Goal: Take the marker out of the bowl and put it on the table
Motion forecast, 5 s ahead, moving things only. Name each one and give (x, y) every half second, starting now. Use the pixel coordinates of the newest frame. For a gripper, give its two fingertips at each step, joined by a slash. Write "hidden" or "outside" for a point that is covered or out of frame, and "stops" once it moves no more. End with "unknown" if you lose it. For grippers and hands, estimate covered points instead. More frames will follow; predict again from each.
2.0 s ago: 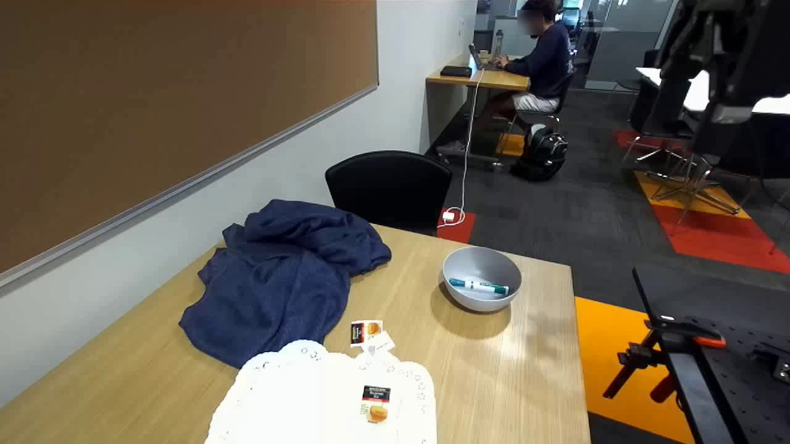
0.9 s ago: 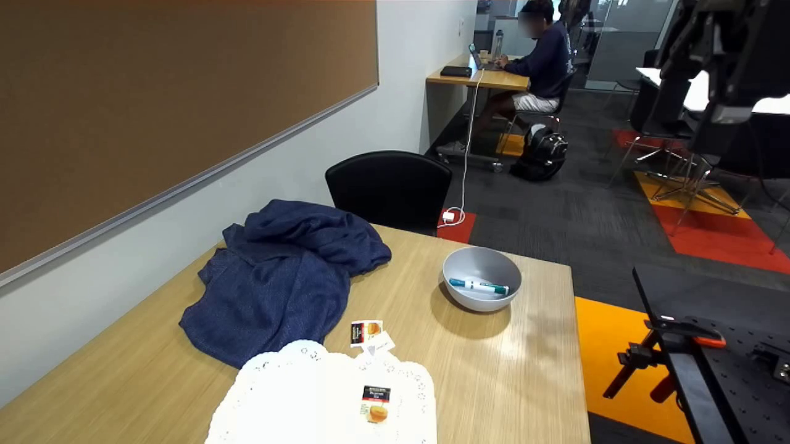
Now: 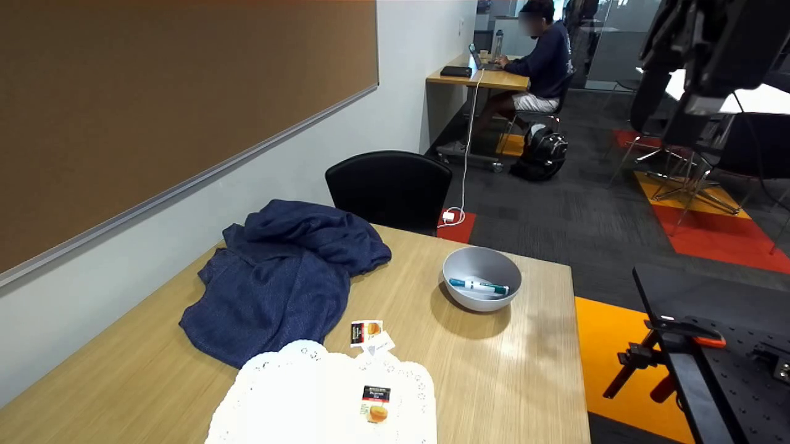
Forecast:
gripper: (641, 116)/(674, 144) (599, 101)/(611, 130) (575, 96)/(576, 121) (536, 120)/(544, 147) (530, 132)/(537, 160) (502, 148)/(504, 175) (490, 184)/(490, 210) (480, 212)/(476, 238) (477, 218)/(474, 244) (478, 235)/(477, 263) (477, 249)/(477, 277)

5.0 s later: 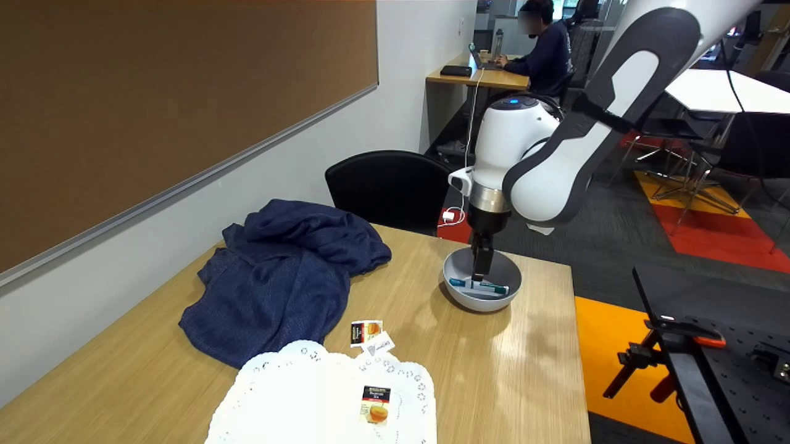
green and white marker: (479, 286) (479, 286) (479, 286) (478, 285) (476, 273) (474, 251) (452, 243) (441, 278) (432, 313) (423, 349) (417, 364)
gripper: (477, 249)/(477, 277) (471, 258)/(471, 285) (467, 273)/(468, 292) (466, 283)/(466, 289) (463, 274)/(463, 280) (460, 246)/(459, 252) (436, 239)/(436, 246) (423, 275)/(425, 284) (411, 320)/(415, 329) (406, 343)/(411, 353) (398, 331)/(415, 364)

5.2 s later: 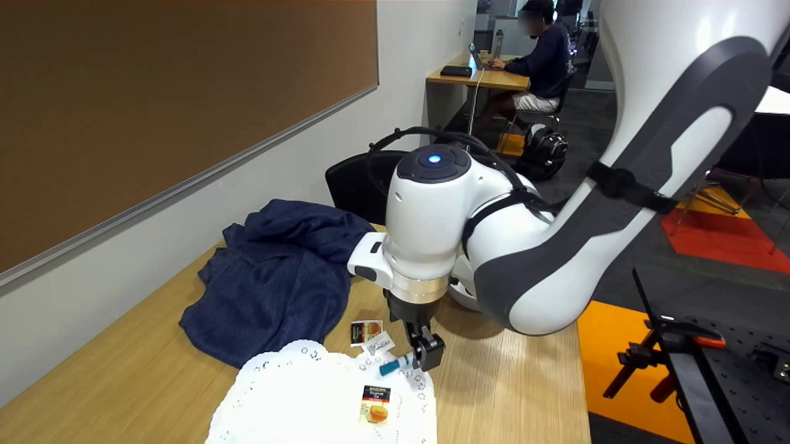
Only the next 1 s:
gripper: (396, 319)/(417, 361) (401, 299)/(423, 345) (413, 290)/(436, 337)

